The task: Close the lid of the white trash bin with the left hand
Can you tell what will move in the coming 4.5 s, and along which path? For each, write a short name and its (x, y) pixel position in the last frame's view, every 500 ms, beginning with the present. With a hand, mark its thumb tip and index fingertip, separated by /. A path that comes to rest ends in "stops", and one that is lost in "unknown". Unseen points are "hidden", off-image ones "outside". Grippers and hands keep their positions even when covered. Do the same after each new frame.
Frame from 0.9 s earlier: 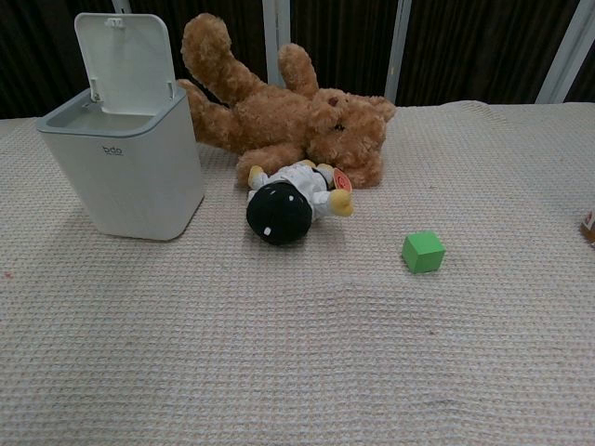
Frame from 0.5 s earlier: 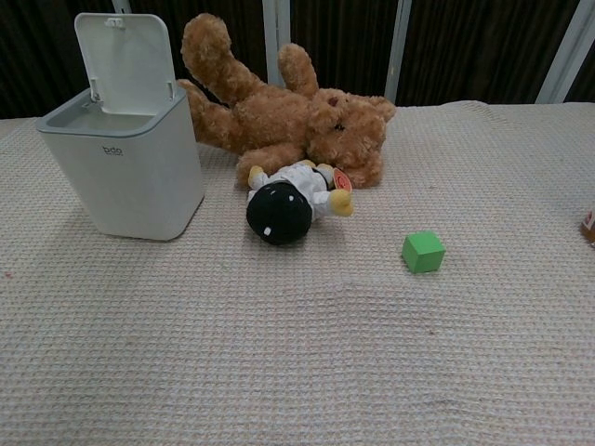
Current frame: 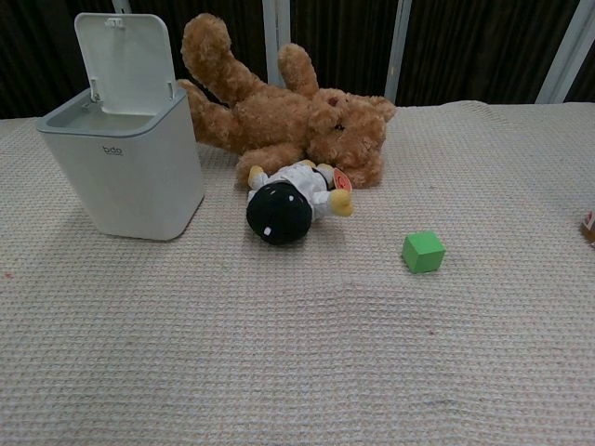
white trash bin lid: (127, 65) (127, 65) (127, 65) (127, 65) (123, 66) (115, 72) (112, 90) (112, 106) stops
left black robot hand: outside outside outside (105, 14)/(106, 12) (114, 29)/(110, 23) (78, 42)/(94, 43) (58, 81)/(91, 82) (59, 112)/(93, 113) (56, 122)/(91, 123) (23, 84)/(25, 61)

